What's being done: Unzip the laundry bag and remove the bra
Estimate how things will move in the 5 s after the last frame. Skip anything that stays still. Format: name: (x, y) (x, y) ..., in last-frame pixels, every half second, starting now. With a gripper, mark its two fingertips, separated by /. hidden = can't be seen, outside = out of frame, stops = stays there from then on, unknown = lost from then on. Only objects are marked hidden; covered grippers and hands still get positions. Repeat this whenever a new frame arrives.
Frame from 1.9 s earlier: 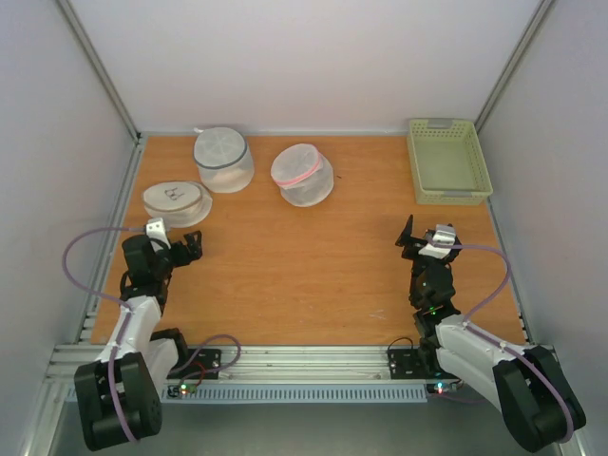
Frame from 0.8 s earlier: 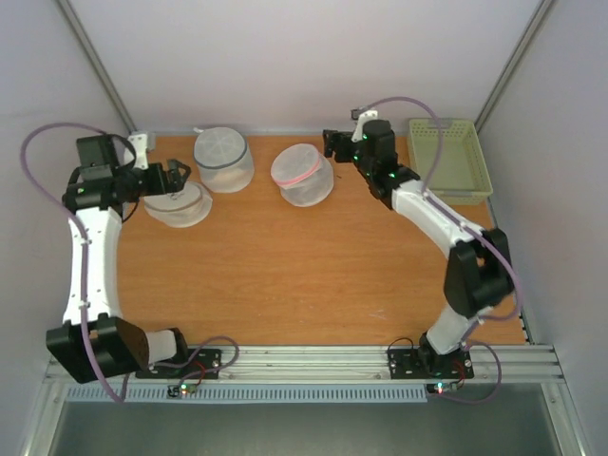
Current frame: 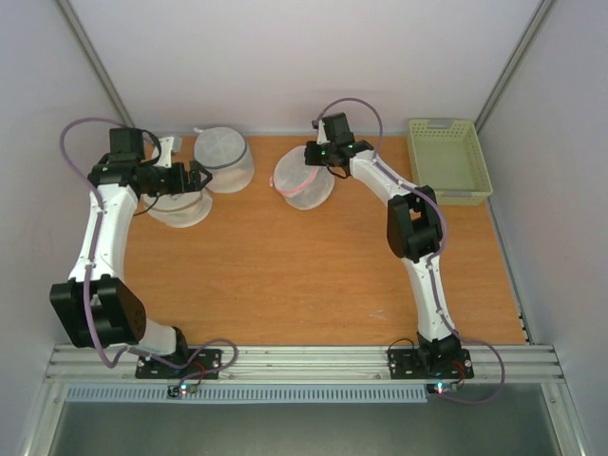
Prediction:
white mesh laundry bag with pink zipper: (303, 178) (307, 169) (295, 184) (286, 196) (253, 201) (262, 240) (263, 253) (267, 240) (276, 236) (283, 207) (285, 202)
robot's left gripper: (182, 181)/(211, 176) (206, 180)/(227, 180) (253, 184)/(264, 191) (260, 187)/(260, 189) (247, 193)/(247, 193) (249, 221)/(249, 221) (248, 235)/(248, 236) (254, 230)/(254, 230) (238, 191)/(259, 224) (245, 204)/(263, 215) (259, 202)/(266, 208)
robot's right gripper: (305, 148)/(306, 148) (304, 147)/(304, 147) (292, 171)/(292, 170) (291, 178)/(291, 178) (292, 164)/(314, 143) (275, 195)/(283, 168) (269, 237)/(275, 206) (264, 234)/(268, 218) (277, 219)/(277, 219) (301, 197)/(301, 197) (301, 197)/(301, 197)

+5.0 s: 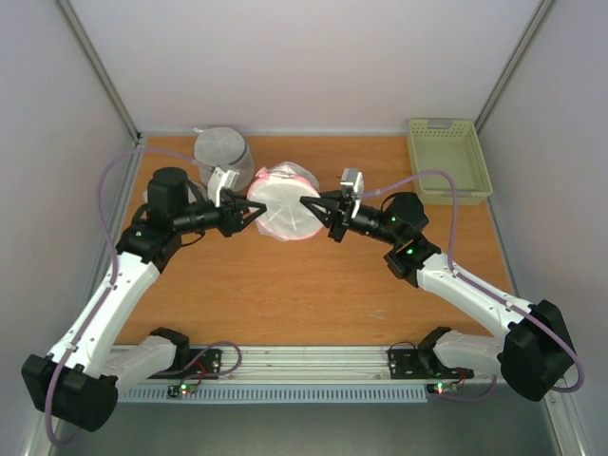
white mesh laundry bag with pink zipper: (285, 201) (255, 199) (263, 244) (261, 244) (261, 248) (260, 253) (262, 251) (263, 249) (264, 235) (271, 209) (285, 198)
robot's left gripper: (261, 203)/(266, 207) (248, 216)/(248, 216) (242, 237)/(242, 237) (240, 243)/(240, 244) (241, 250)/(241, 250) (243, 252)/(243, 252) (245, 251)/(245, 251) (245, 247)/(245, 247) (245, 241)/(245, 245) (243, 193)/(261, 225) (291, 198)/(299, 220)
robot's right gripper: (301, 197)/(301, 197) (298, 209)/(310, 186) (292, 219)/(302, 194) (285, 246)/(289, 223) (276, 263)/(277, 246) (281, 256)/(284, 231) (260, 256)/(263, 217) (255, 258)/(263, 228) (255, 245)/(255, 245) (292, 196)/(293, 196) (292, 180)/(292, 180)

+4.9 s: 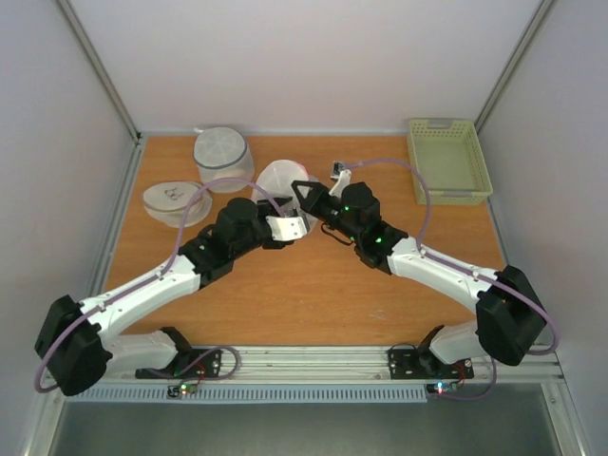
white mesh laundry bag with pink zipper: (284, 196) (289, 212) (280, 295) (281, 297) (288, 294) (288, 293) (280, 294) (277, 287) (273, 257) (279, 258) (282, 261)
robot's left gripper: (291, 198)/(299, 222) (289, 208)/(289, 208) (280, 277)/(280, 277) (276, 285)/(276, 285) (280, 283)/(280, 283) (280, 267)/(278, 294) (279, 261)/(278, 285) (275, 273)/(275, 273) (267, 244)/(267, 245) (270, 250)/(270, 251) (272, 251)/(273, 252)
robot's right gripper: (292, 180)/(292, 180) (284, 177)/(299, 184) (310, 228)/(323, 185) (309, 287)/(304, 250) (306, 289)/(302, 259) (300, 271)/(300, 271) (290, 274)/(290, 273) (290, 273)/(293, 240) (287, 234)/(298, 209) (275, 242)/(282, 232) (277, 247)/(280, 241)

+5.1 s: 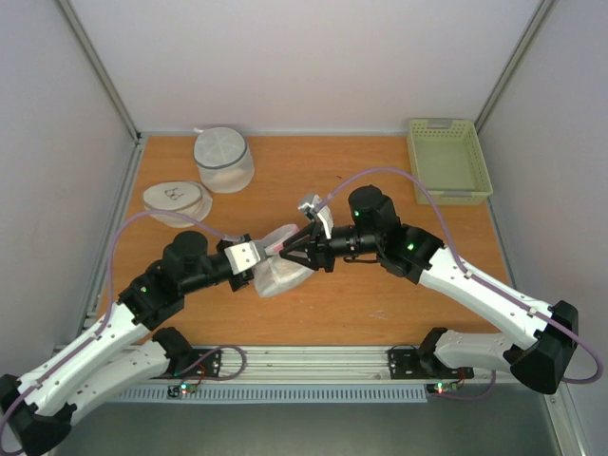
white mesh laundry bag with pink zipper: (282, 261) (279, 257) (271, 241) (263, 220) (264, 221) (264, 223) (265, 225) (266, 233) (273, 254) (288, 278) (288, 278)
robot's left gripper: (273, 252)/(273, 252) (273, 252)/(273, 253) (263, 225)/(263, 226) (264, 221)/(264, 221) (266, 222)/(266, 223) (266, 224)/(267, 224) (267, 226)/(267, 227) (267, 236)/(268, 237) (269, 258)/(269, 259) (275, 263)/(277, 291) (276, 257)/(282, 278)
robot's right gripper: (278, 249)/(282, 242) (281, 252)/(285, 246) (278, 253)/(281, 246) (268, 238)/(273, 231) (268, 232)/(272, 227) (267, 231)/(270, 227) (271, 233)/(271, 233) (282, 231)/(282, 231) (301, 239)/(301, 239) (300, 257)/(300, 257) (292, 267)/(292, 267)

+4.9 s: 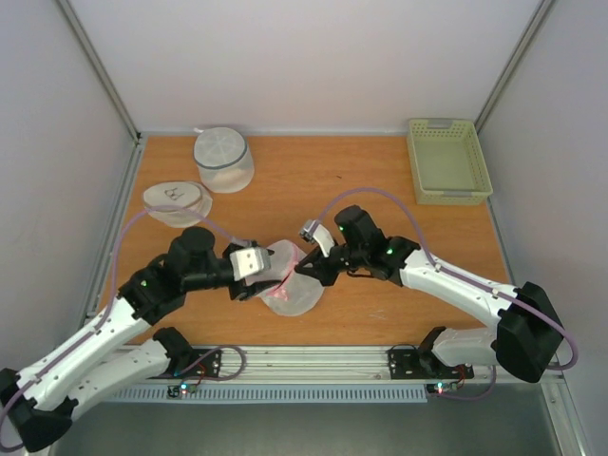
robot's left gripper: (275, 256)/(281, 282) (271, 265)/(282, 279) (274, 267)/(283, 278) (276, 274)/(276, 275) (272, 275)/(272, 275) (271, 255)/(271, 255) (267, 258)/(272, 282) (270, 262)/(272, 276) (273, 262)/(274, 274) (276, 266)/(276, 266) (273, 263)/(273, 263)
robot's right gripper: (293, 266)/(293, 266) (289, 268)/(289, 268) (287, 269)/(287, 269) (286, 271)/(286, 271) (304, 252)/(304, 252) (308, 248)/(308, 248) (283, 276)/(283, 276) (281, 278)/(281, 278) (281, 280)/(281, 280) (283, 279)/(283, 279) (314, 256)/(314, 256)

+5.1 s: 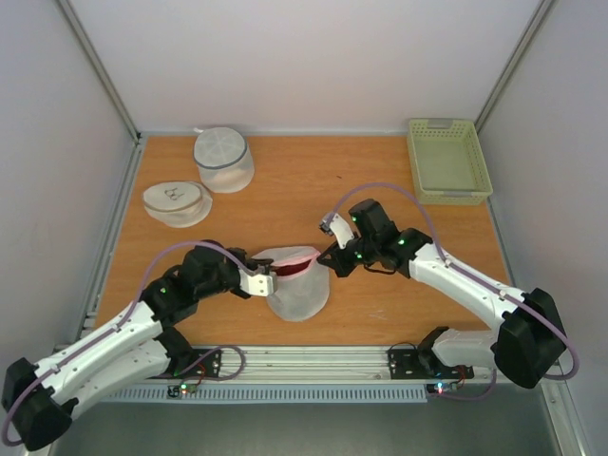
white mesh laundry bag with pink zipper: (295, 282) (304, 259) (277, 286) (273, 288) (274, 294) (283, 295) (286, 301) (289, 301) (288, 289) (283, 277) (280, 274)
red bra: (295, 280) (302, 262) (277, 287) (275, 288) hidden (282, 298) (283, 304) (286, 310) (287, 308) (287, 298) (287, 296)
robot's left gripper: (273, 263)/(273, 263) (279, 232)/(279, 232) (270, 239)/(272, 251) (270, 254)/(270, 274) (278, 271)/(278, 271) (275, 276)/(275, 276) (281, 264)/(281, 264) (285, 255)/(285, 255) (281, 239)/(281, 239) (257, 221)/(257, 221) (249, 219)/(249, 219)
robot's right gripper: (316, 255)/(316, 255) (319, 239)/(319, 239) (294, 278)/(294, 278) (287, 277)/(287, 277) (288, 278)/(288, 278) (307, 267)/(307, 267) (303, 269)/(303, 269) (298, 272)/(298, 272) (297, 270)/(302, 264) (301, 245)/(319, 232) (305, 256)/(327, 247)

